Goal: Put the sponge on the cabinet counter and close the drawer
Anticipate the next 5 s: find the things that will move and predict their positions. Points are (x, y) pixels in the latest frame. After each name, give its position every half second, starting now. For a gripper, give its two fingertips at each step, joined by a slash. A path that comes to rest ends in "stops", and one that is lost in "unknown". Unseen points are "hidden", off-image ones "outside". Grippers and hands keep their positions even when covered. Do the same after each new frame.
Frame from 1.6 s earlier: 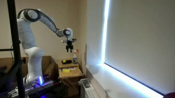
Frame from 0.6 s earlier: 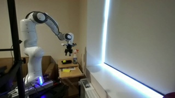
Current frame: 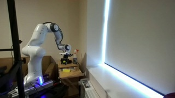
yellow sponge: (66, 71) (66, 71) (66, 71) (66, 71) (66, 71) (66, 71) (66, 70) (65, 64) (65, 61) (64, 60) (65, 62)
gripper: (66, 65)/(62, 64) (67, 66)/(63, 65) (68, 69)/(65, 68) (68, 70)/(66, 68) (68, 71)/(67, 68) (67, 72)/(66, 70) (67, 72)/(66, 71) (67, 65)/(66, 65) (66, 59)/(66, 58) (66, 59)/(66, 59) (66, 63)/(66, 62)

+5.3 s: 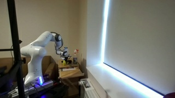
gripper: (67, 63)/(66, 63) (68, 64)/(67, 63) (68, 59)/(66, 59) (69, 60)/(68, 60) (71, 64)/(72, 63) (72, 64)/(73, 64) (76, 71)/(79, 70) (72, 76)/(76, 75) (72, 77)/(76, 77) (72, 81)/(75, 80) (68, 78)/(70, 77)

